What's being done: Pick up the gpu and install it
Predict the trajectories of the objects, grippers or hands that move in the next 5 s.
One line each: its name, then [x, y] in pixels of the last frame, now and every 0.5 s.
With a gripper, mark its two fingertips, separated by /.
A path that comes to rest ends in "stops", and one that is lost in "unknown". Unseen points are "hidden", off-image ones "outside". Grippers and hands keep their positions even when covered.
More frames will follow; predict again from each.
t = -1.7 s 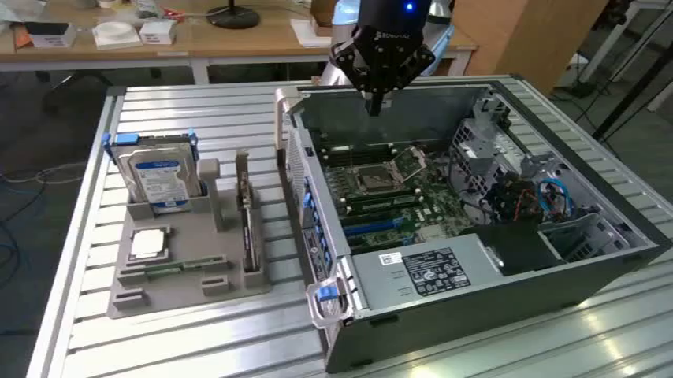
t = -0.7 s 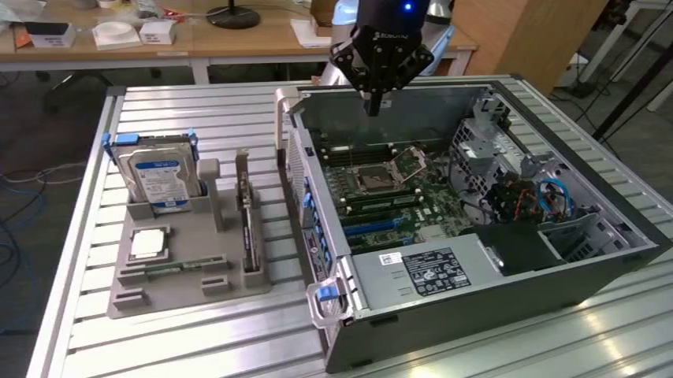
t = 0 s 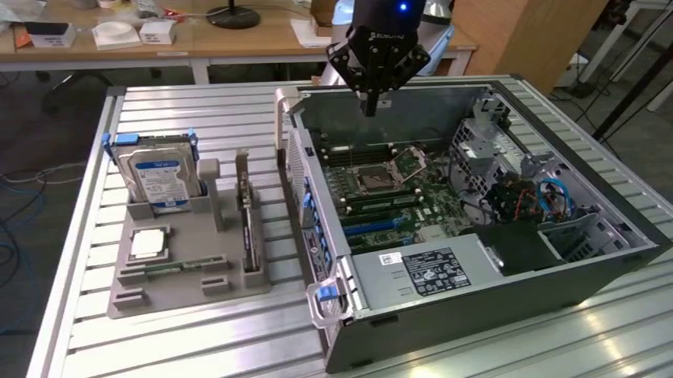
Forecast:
gripper: [367, 113]/[366, 113] [364, 114]/[364, 114] [362, 114]/[361, 114] [359, 115]/[359, 115] [356, 115]/[356, 115] [354, 115]/[353, 116] [351, 116]/[350, 116] [348, 116]/[347, 116] [345, 117]/[345, 117] stops

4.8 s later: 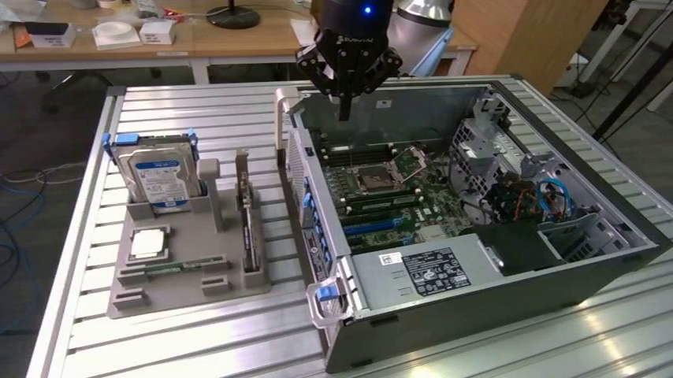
gripper: [341, 118]/[341, 118] [339, 118]/[338, 118] [336, 119]/[336, 119] [334, 119]/[333, 119] [330, 120]/[329, 120] [327, 120]/[327, 120] [325, 121]/[324, 121] [322, 121]/[322, 121] [319, 122]/[319, 122] [317, 122]/[316, 122] [314, 123]/[313, 123]

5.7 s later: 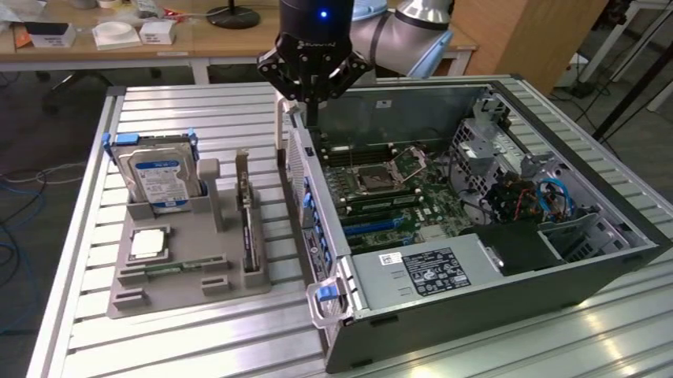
gripper: [310, 123]/[309, 123] [306, 124]/[306, 124] [302, 124]/[302, 124] [299, 125]/[298, 125] [295, 126]/[295, 126] [292, 126]/[292, 126] [289, 127]/[288, 127] [286, 127]/[285, 127] [283, 128]/[283, 128] stops

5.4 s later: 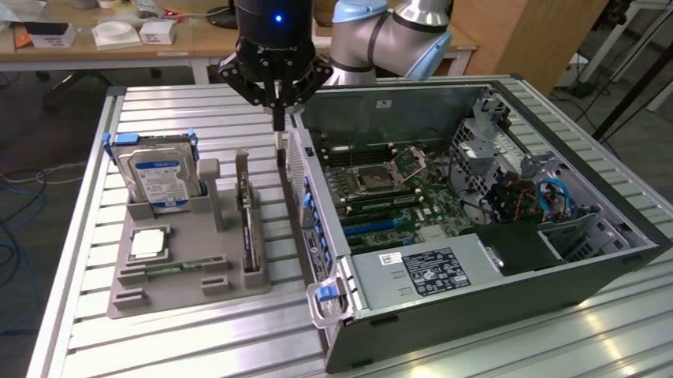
gripper: [278, 128]/[278, 128] [277, 129]/[276, 129] [274, 129]/[274, 129] [271, 130]/[271, 130] [267, 131]/[267, 131] [262, 132]/[262, 132] [255, 133]/[255, 133] [249, 133]/[248, 133] [243, 134]/[243, 134] stops

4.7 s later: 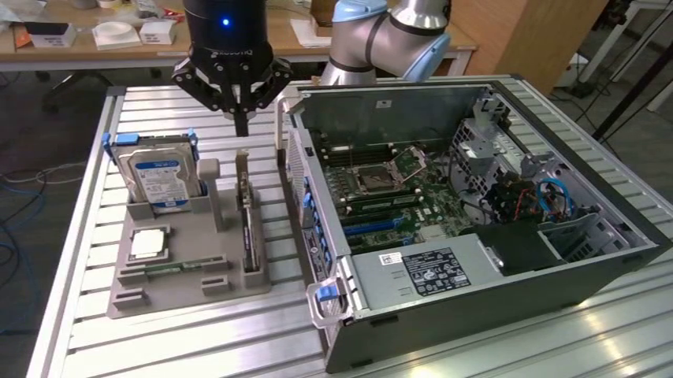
gripper: [242, 134]/[242, 134] [242, 134]/[242, 134] [243, 134]/[241, 134] [253, 133]/[231, 135] [257, 133]/[227, 134] [257, 133]/[227, 134] [257, 134]/[227, 136] [257, 137]/[227, 138] [258, 140]/[228, 141] [258, 143]/[228, 144] [258, 146]/[229, 148]

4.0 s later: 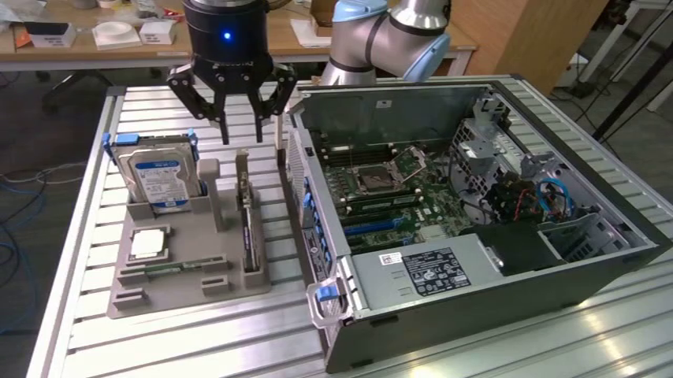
gripper: [258, 140]/[228, 141] [258, 143]/[228, 144] [258, 146]/[229, 148] [258, 149]/[229, 151] [258, 152]/[230, 154] [259, 156]/[230, 158] [259, 159]/[231, 161] [259, 162]/[231, 164] [259, 165]/[232, 167] [259, 167]/[232, 169] [260, 170]/[232, 172]

